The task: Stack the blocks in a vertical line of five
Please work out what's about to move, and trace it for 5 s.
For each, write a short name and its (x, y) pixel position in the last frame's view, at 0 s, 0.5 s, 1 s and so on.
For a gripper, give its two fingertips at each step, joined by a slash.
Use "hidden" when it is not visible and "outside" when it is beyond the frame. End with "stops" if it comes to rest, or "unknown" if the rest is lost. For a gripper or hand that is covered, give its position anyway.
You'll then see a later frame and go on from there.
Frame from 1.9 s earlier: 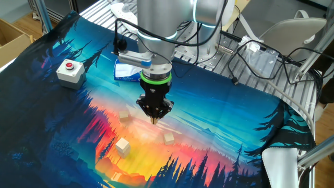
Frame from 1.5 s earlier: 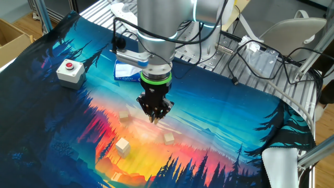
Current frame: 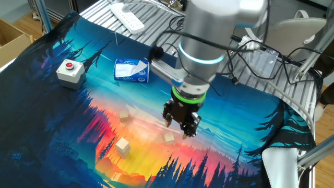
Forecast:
gripper: (185, 137)/(169, 125) (181, 139)/(167, 129) (180, 140)/(167, 129) (177, 139)/(165, 128) stops

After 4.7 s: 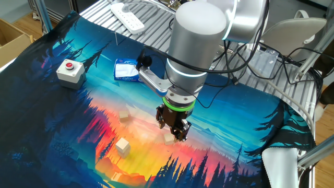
gripper: (175, 140)/(163, 128) (176, 139)/(163, 128) (176, 139)/(164, 127) (174, 142)/(163, 130) (175, 148)/(163, 132) (175, 150)/(164, 132) (174, 151)/(164, 132) (173, 150)/(165, 136) (173, 149)/(166, 137) (171, 146)/(167, 140) (171, 145)/(166, 140)

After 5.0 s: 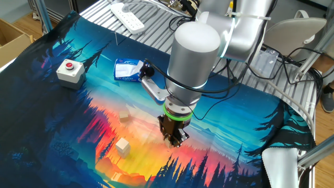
wooden cube: (169, 140) (168, 136) (164, 134) (156, 133) (144, 132) (136, 133) (129, 135) (124, 137) (121, 139) stops
gripper: (171, 145)/(166, 140) (170, 140)/(164, 136) (167, 137)/(160, 133) (157, 136)/(149, 132) (146, 135)/(138, 132) (138, 137)/(130, 135) (132, 138)/(124, 135) (126, 141)/(119, 137) (124, 142)/(117, 138) stops

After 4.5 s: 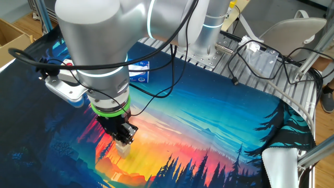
gripper: (124, 143)/(117, 139) (124, 144)/(117, 140) (123, 145)/(117, 140) (123, 145)/(117, 140) (123, 145)/(117, 141) (125, 146)/(116, 140) (125, 147)/(114, 140) (128, 147)/(112, 135) (131, 139)/(111, 127) (132, 133)/(111, 123) (134, 125)/(111, 117)

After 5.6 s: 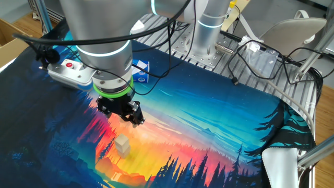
gray office chair: (291, 36) (291, 36) (291, 36) (291, 36) (291, 36) (285, 34) (277, 31) stops
gripper: (134, 125)/(111, 116) (133, 123)/(113, 117) (125, 123)/(119, 121) (122, 122)/(122, 122) (122, 121)/(122, 121) (122, 122)/(122, 122) (122, 121)/(122, 121) (122, 122)/(122, 122) (122, 122)/(122, 121) (128, 125)/(116, 117) (129, 119)/(113, 110)

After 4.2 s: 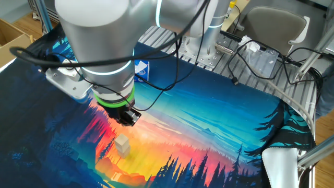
gripper: (123, 123)/(121, 121) (129, 125)/(115, 116) (128, 116)/(113, 108) (124, 110)/(109, 102) (123, 106)/(108, 99) (124, 105)/(109, 97) (126, 107)/(111, 100) (131, 109)/(116, 102) (131, 113)/(116, 107) (131, 119)/(116, 113) (131, 121)/(116, 116)

